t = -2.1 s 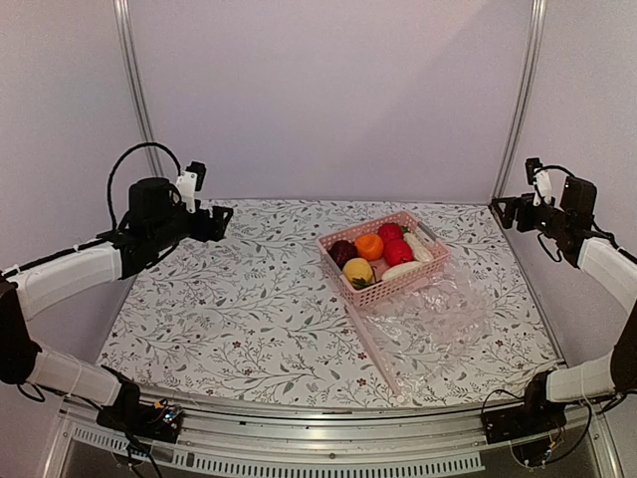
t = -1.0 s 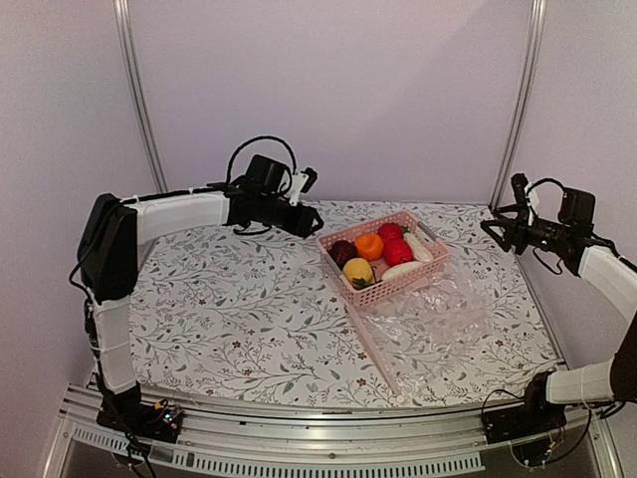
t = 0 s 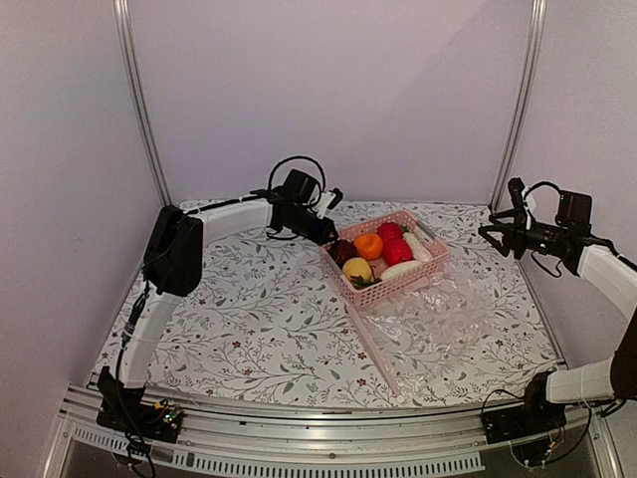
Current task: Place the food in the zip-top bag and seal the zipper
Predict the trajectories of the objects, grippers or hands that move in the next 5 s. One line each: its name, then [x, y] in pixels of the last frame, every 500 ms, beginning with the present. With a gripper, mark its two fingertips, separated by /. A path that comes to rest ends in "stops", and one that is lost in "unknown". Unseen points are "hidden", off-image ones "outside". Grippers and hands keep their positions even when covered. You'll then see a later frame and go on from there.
pink plastic basket: [383, 258] [341, 260] [288, 276] [279, 277] stops
clear zip-top bag: [422, 328] [422, 328] [422, 328] [422, 328] [422, 328] [422, 328] [426, 324] [455, 301] [469, 295] [474, 285] [448, 266]
yellow lemon: [358, 272] [337, 275] [292, 295] [284, 297] stops
red apple: [397, 253] [353, 248] [298, 262] [290, 263] stops
orange fruit: [369, 247] [324, 253] [270, 274] [263, 277] stops
dark purple fruit: [343, 253] [308, 266] [261, 293] [251, 298] stops
red strawberry-like fruit: [390, 234] [336, 233] [275, 251] [266, 253] [266, 253] [266, 253] [266, 253] [266, 253] [266, 253] [266, 253] hidden
white radish with green leaves: [400, 272] [365, 268] [317, 279] [310, 279] stops
cream oblong vegetable: [417, 247] [369, 239] [310, 249] [302, 249] [302, 249] [302, 249] [302, 249] [302, 249] [302, 249] [302, 249] hidden
robot's left gripper: [332, 237]/[336, 239] [289, 247]/[290, 248] [236, 284]/[237, 284] [228, 242]/[249, 243] [234, 219]/[257, 224] [213, 213]/[236, 218] [201, 210]/[224, 212] [203, 208]/[225, 209] [231, 206]/[254, 207] [269, 226]/[293, 228] [328, 231]/[355, 232]
robot's right gripper: [481, 230]/[491, 218] [481, 229]/[490, 218] [477, 231]/[487, 219] [461, 223]/[472, 209] [393, 335]/[395, 309] [370, 364]/[374, 331] [372, 350]/[378, 320] [414, 315]/[421, 297] [427, 320]/[435, 302] [442, 303]/[443, 301] [420, 227]/[420, 227]

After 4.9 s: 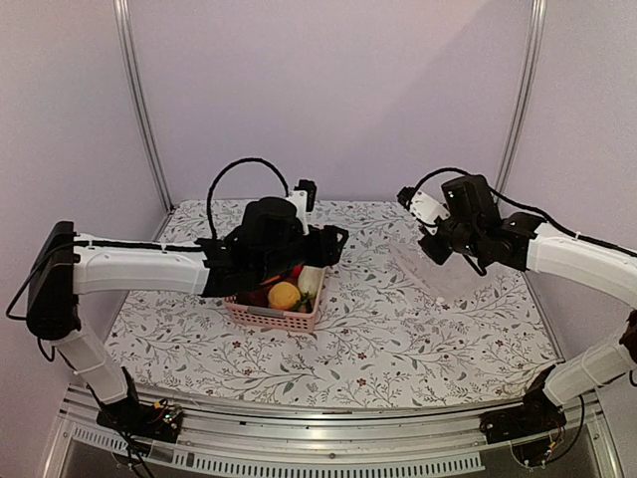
clear zip-top bag: [450, 264] [439, 280] [445, 282] [447, 279] [456, 272] [463, 267] [466, 260] [462, 243] [430, 233] [415, 231] [412, 234]
robot's left gripper: [319, 233]/[347, 235] [344, 249]/[370, 247] [285, 243]/[315, 239] [271, 249]/[301, 246] [270, 250]/[300, 247] [271, 251]/[301, 248] [273, 249]/[303, 246] [286, 250]/[316, 248] [339, 241]/[367, 239] [378, 242]/[401, 235] [394, 246]/[395, 245]
robot's right gripper: [423, 229]/[423, 229] [407, 253]/[415, 244] [391, 289]/[405, 273] [396, 288]/[406, 278] [409, 283]/[420, 273] [421, 279]/[429, 271] [436, 273]/[444, 264] [447, 259]/[447, 259] [427, 226]/[427, 226] [414, 232]/[414, 232] [417, 233]/[422, 229]

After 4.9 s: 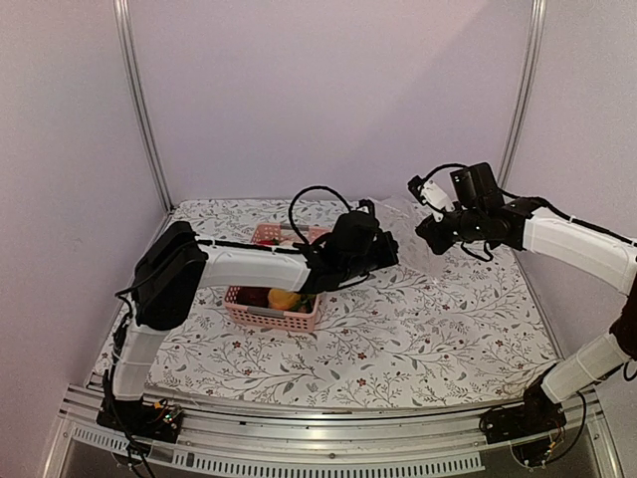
clear zip-top bag: [413, 234] [409, 232] [405, 227] [410, 221] [437, 203] [447, 207] [434, 229] [425, 233] stops
robot's left gripper: [393, 245]/[395, 244] [398, 242]/[398, 242] [392, 243]/[392, 243] [381, 248]/[401, 244] [340, 226]/[370, 235] [258, 251]/[288, 257] [249, 263]/[286, 275] [231, 229]/[272, 242] [264, 272]/[300, 284] [268, 289]/[300, 295] [273, 295]/[297, 300]
robot's right gripper: [418, 231]/[421, 229] [413, 240]/[425, 231] [428, 218]/[430, 217] [440, 205]/[440, 205] [467, 195]/[467, 195] [466, 193]/[466, 193] [442, 230]/[442, 230] [431, 235]/[431, 235] stops

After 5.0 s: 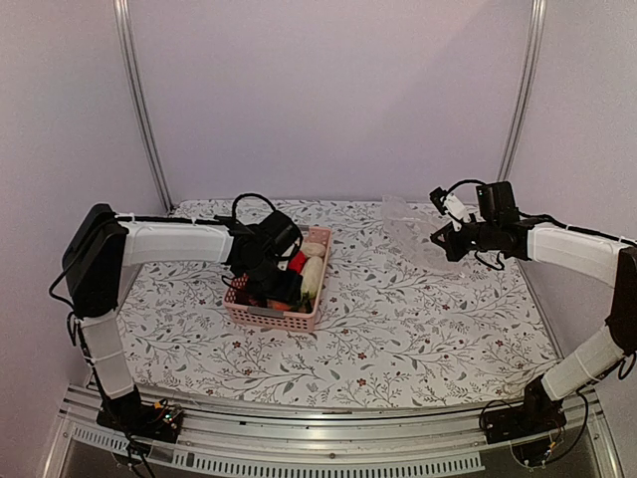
clear zip-top bag: [422, 235] [422, 235] [422, 235] [421, 236] [419, 237] [411, 234] [419, 233] [411, 230] [423, 214] [439, 214] [434, 228]
yellow lemon: [283, 297] [283, 285] [297, 248] [328, 224] [380, 228] [400, 225] [417, 239] [416, 240] [409, 228] [437, 226] [428, 230]
robot's left gripper: [273, 295]/[297, 300] [270, 278]/[294, 283] [277, 246]/[302, 250] [304, 207]/[329, 213] [372, 222]/[393, 228] [385, 226]/[407, 225] [377, 207]/[413, 209] [348, 216]/[384, 224] [302, 264]/[337, 278] [258, 239]/[292, 245] [273, 251]/[303, 257]
robot's right gripper: [432, 238]/[432, 238] [433, 238]/[433, 238] [433, 238]/[433, 238] [427, 233]/[427, 233] [422, 233]/[422, 233] [419, 225]/[419, 225] [423, 223]/[423, 223] [429, 218]/[429, 218] [457, 200]/[457, 200] [452, 209]/[452, 209] [449, 220]/[449, 220]

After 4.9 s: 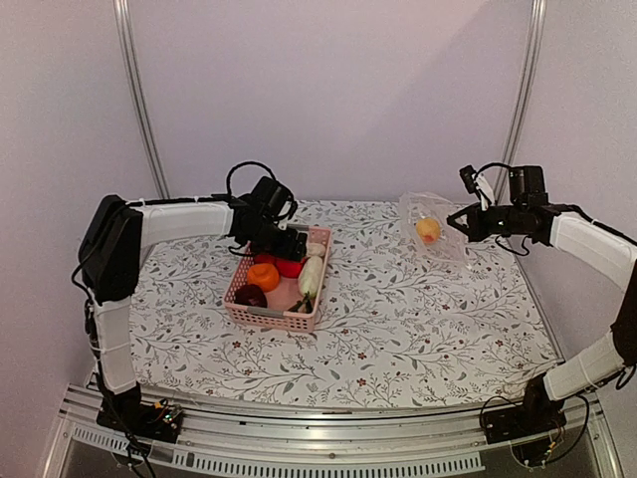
clear zip-top bag: [434, 228] [434, 229] [434, 229] [434, 227] [449, 199] [448, 202] [431, 224] [425, 230] [421, 232] [429, 235] [446, 208]
yellow lemon: [428, 230] [427, 230] [427, 230] [427, 229] [438, 217] [443, 224] [430, 240] [425, 242] [423, 246] [430, 248] [441, 235]
red apple: [290, 263] [290, 263] [286, 268] [277, 231] [278, 229] [292, 226] [335, 223] [389, 217] [403, 214] [437, 254] [447, 243]
robot's left gripper: [273, 248]/[304, 254] [279, 255]/[306, 260] [275, 261]/[297, 264] [264, 225]/[287, 227] [269, 221]/[292, 226] [272, 223]/[293, 228] [326, 214]/[345, 224] [379, 208]/[400, 218] [391, 209]/[415, 215] [380, 210]/[420, 221] [330, 205]/[373, 222]
robot's right gripper: [449, 220]/[449, 220] [448, 221]/[448, 221] [448, 222]/[448, 222] [450, 219]/[450, 219] [475, 183]/[475, 183] [475, 177]/[475, 177] [441, 208]/[441, 208] [431, 216]/[431, 216] [430, 215]/[430, 215] [431, 216]/[431, 216] [456, 191]/[456, 191]

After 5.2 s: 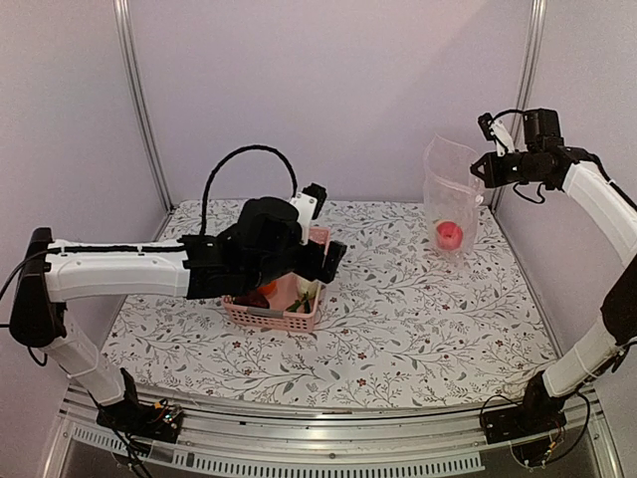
clear zip-top bag: [452, 198] [455, 196] [436, 229] [435, 234] [435, 234] [435, 234] [435, 234] [435, 234] [436, 233] [439, 231] [434, 234]
yellow lemon: [445, 230] [459, 219] [438, 238] [436, 240] [436, 240] [436, 240] [436, 240] [436, 240] [436, 240] [437, 239] [425, 248]
red apple: [449, 236] [461, 227] [444, 252] [443, 253] [443, 253] [443, 253] [443, 253] [443, 253] [444, 253] [446, 252] [435, 260]
orange fruit: [260, 280] hidden hidden hidden hidden [260, 279] [260, 279] [262, 280] [263, 265] [268, 223] [368, 192]
dark purple fruit: [251, 301] [251, 301] [251, 301] [251, 301] [259, 302] [264, 303] stops
robot's left gripper: [302, 232]/[343, 249] [249, 264]/[286, 273] [249, 273]/[281, 282] [248, 286]/[280, 298] [250, 291]/[281, 305] [257, 260]/[291, 275] [249, 266]/[281, 284] [252, 270]/[279, 285] [250, 276]/[277, 291] [251, 234]/[279, 244] [368, 196]/[396, 210]
robot's right gripper: [473, 170]/[473, 170] [468, 177]/[468, 177] [445, 211]/[445, 211] [444, 215]/[444, 215] [444, 215]/[444, 215] [444, 216]/[444, 216] [444, 216]/[444, 216] [444, 216]/[444, 216] [444, 216]/[444, 216] [450, 213]/[450, 213] [442, 213]/[442, 213]

